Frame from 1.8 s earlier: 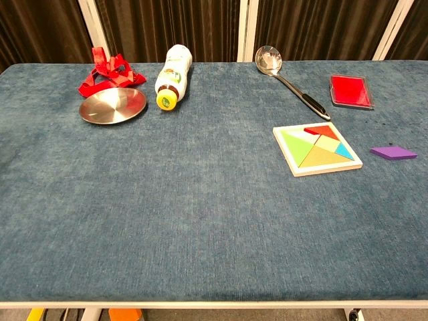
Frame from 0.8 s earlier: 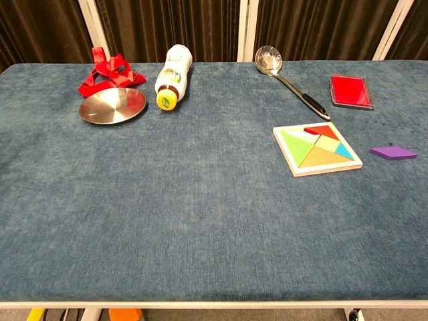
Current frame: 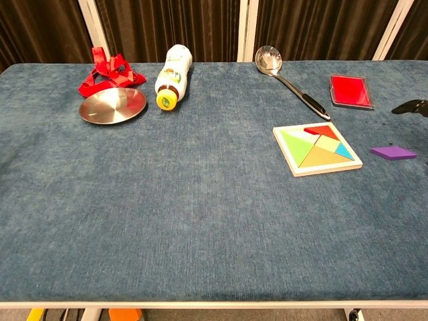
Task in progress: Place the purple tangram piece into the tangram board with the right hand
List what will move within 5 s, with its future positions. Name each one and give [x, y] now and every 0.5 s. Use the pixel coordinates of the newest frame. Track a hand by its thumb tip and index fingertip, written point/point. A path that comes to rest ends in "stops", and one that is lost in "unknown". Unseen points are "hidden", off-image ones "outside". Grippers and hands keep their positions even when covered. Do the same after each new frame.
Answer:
purple tangram piece: [394, 153] [394, 153] [394, 153] [394, 153] [395, 155] [396, 156] [397, 154] [372, 131] [330, 120] [299, 132] [300, 128]
right hand: [427, 164]/[393, 112] [420, 168]/[385, 127] [413, 165]/[383, 135] [409, 166]/[387, 144] [407, 165]/[391, 147] [407, 163]/[393, 148] [409, 160]/[395, 146] [383, 139]/[372, 124] [341, 126]/[330, 114] [310, 135]/[300, 125] [311, 132]/[301, 122]

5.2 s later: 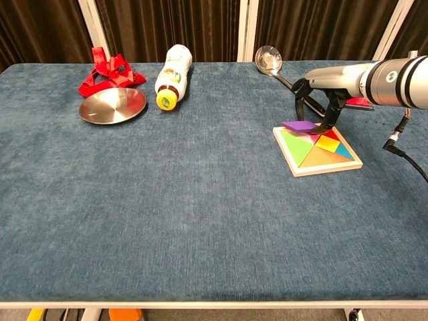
right hand: [311, 131]/[301, 120] [308, 133]/[297, 123] [307, 134]/[296, 124] [308, 129]/[292, 115] [312, 98]/[290, 111] [304, 101]/[281, 123] [305, 103]/[286, 131] [307, 102]/[289, 131] [309, 96]/[290, 123] [318, 96]/[294, 117] [318, 99]/[295, 120]

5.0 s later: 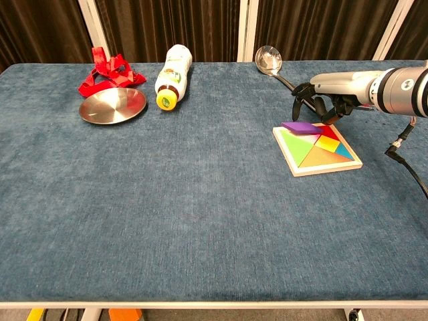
right hand: [318, 99]/[295, 120] [312, 103]/[291, 124] [316, 95]/[293, 118] [336, 98]/[313, 121] [333, 102]/[310, 125] [326, 101]/[304, 125] [318, 99]/[296, 125] [328, 104]/[311, 133] [330, 110]/[313, 140] [331, 108]/[315, 138] [332, 107]/[316, 136]

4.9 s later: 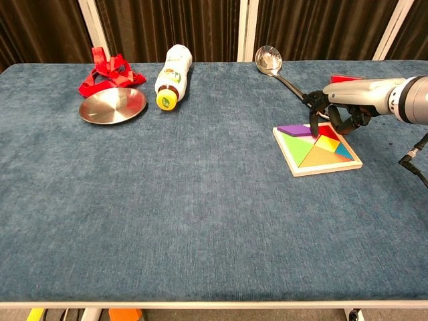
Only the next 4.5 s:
right hand: [332, 107]/[316, 136] [333, 106]/[316, 135] [322, 101]/[302, 130] [310, 104]/[290, 132] [316, 98]/[294, 126] [321, 101]/[292, 117] [322, 109]/[290, 119] [324, 107]/[295, 123] [364, 98]/[333, 87] [420, 95]/[388, 45]

